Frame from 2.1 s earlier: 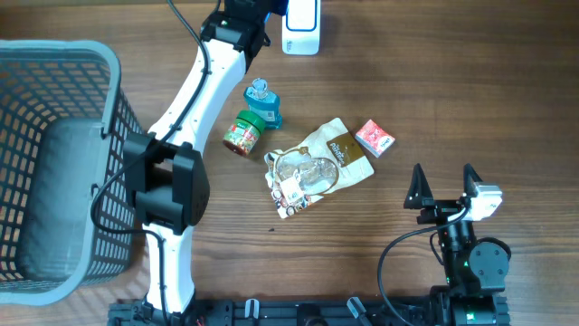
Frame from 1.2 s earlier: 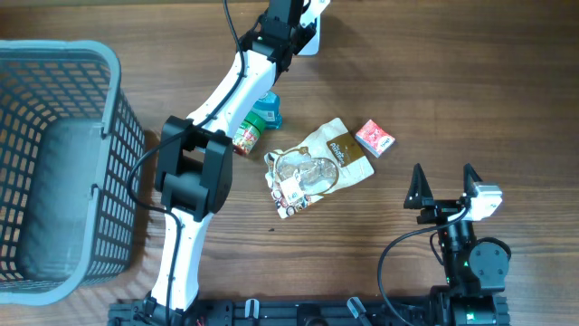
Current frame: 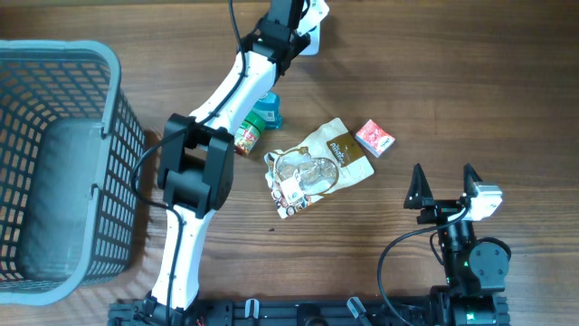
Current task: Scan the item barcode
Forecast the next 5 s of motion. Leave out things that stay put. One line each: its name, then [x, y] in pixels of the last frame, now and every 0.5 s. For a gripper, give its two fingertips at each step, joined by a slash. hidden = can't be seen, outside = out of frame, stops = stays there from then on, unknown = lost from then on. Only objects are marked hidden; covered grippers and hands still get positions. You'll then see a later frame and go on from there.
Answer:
red and black packet: hidden hidden hidden hidden [240, 81] [240, 81] [240, 81] [240, 81] [241, 80] [236, 51] [261, 21]
robot's left gripper: [289, 21]/[289, 21] [289, 21]/[289, 21] [285, 1]/[285, 1] outside [185, 4]/[234, 12] [193, 58]/[231, 35] [226, 94]/[254, 65] [241, 79]/[246, 73] [245, 74]/[245, 74] [208, 26]/[208, 26] [249, 0]/[249, 0]
robot's right gripper: [417, 165]/[464, 165] [418, 165]/[464, 165] [417, 165]/[460, 165] [410, 171]/[452, 170] [400, 142]/[440, 146] [362, 152]/[390, 158] [360, 156]/[387, 161] [360, 156]/[387, 161] [360, 157]/[386, 161] [360, 156]/[386, 160] [407, 120]/[420, 132]

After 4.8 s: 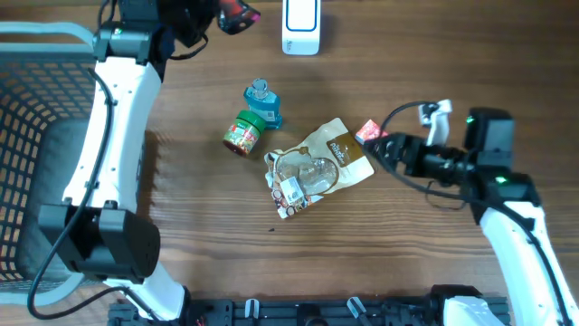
red and black packet: [235, 14] [300, 30] [356, 52] [382, 61] [388, 63] [395, 65] [396, 65] [396, 64] [426, 58] [505, 90] [559, 114]
robot's left gripper: outside [290, 10]/[290, 10] [361, 40]/[361, 40] [380, 53]/[380, 53] [386, 56]/[386, 56] [393, 60]/[393, 60] [393, 62]/[393, 62] [393, 62]/[393, 62] [369, 68]/[408, 42] [351, 57]/[394, 34] [343, 53]/[387, 33]
robot's right gripper: [368, 142]/[391, 147] [441, 112]/[433, 134] [439, 96]/[428, 111] [411, 85]/[404, 94] [402, 85]/[397, 89] [398, 83]/[396, 86] [401, 77]/[400, 77] [401, 75]/[401, 75] [429, 71]/[429, 71] [538, 95]/[538, 96] outside

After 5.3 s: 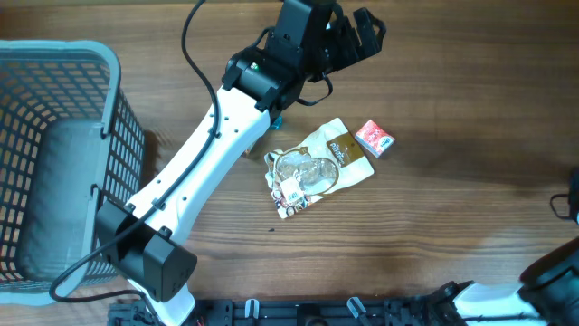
robot's left gripper: [337, 48]/[382, 27] [327, 32]/[376, 22] [289, 28]/[347, 32] [231, 28]/[290, 23] [181, 25]/[237, 8] [170, 25]/[227, 6] [154, 25]/[212, 3] [150, 30]/[207, 9] stops
robot's right gripper: outside outside/[577, 206] [570, 105]/outside [419, 87]/[454, 97] [326, 118]/[356, 100] [277, 125]/[304, 94] [259, 112]/[284, 77] [244, 108]/[267, 72] [241, 105]/[264, 69] [241, 99]/[261, 68] [245, 97]/[259, 75]

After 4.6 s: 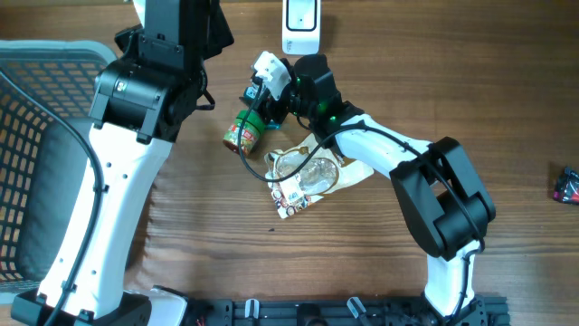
blue mouthwash bottle: [263, 103] [263, 103] [264, 103] [267, 101] [283, 90] [307, 73] [338, 63] [360, 60] [355, 60] [329, 48] [307, 31]
robot's right gripper: [242, 97]/[260, 69] [246, 96]/[259, 77] [247, 94]/[258, 78] [256, 87]/[265, 76] [256, 86]/[266, 77] [304, 46]/[315, 43] [361, 21]/[363, 21] [367, 27]/[362, 33] [364, 30]/[361, 33] [320, 27]/[327, 23] [315, 3]/outside

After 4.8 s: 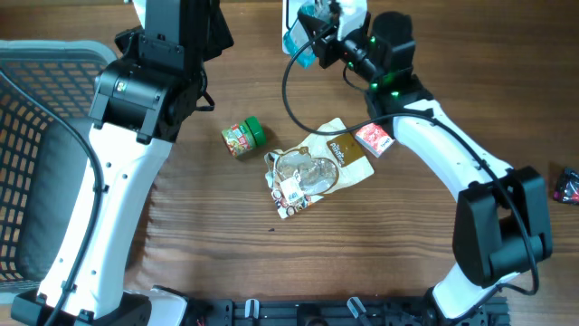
blue mouthwash bottle: [305, 35] [309, 23] [313, 12] [308, 4] [303, 4] [298, 5] [293, 4] [289, 3] stops
robot's right gripper: [303, 12]/[317, 3] [320, 14]/[333, 4] [307, 1]/outside [285, 5]/outside [283, 12]/[284, 0] [280, 15]/[280, 3] [278, 13]/[278, 1] [270, 11]/outside [275, 7]/outside outside [275, 4]/outside

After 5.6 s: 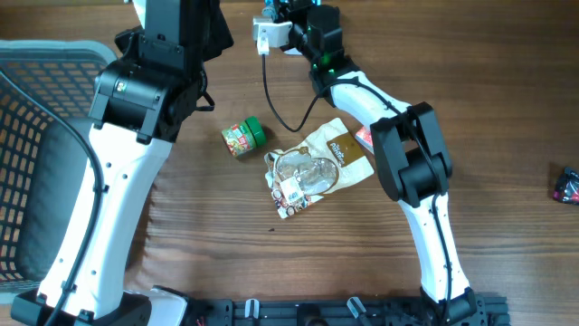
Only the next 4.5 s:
blue mouthwash bottle: [282, 0] hidden hidden hidden hidden hidden [572, 113] [566, 122] [564, 133] [564, 136]
robot's right gripper: [270, 5]/outside outside outside outside outside outside outside outside [561, 93]/outside outside

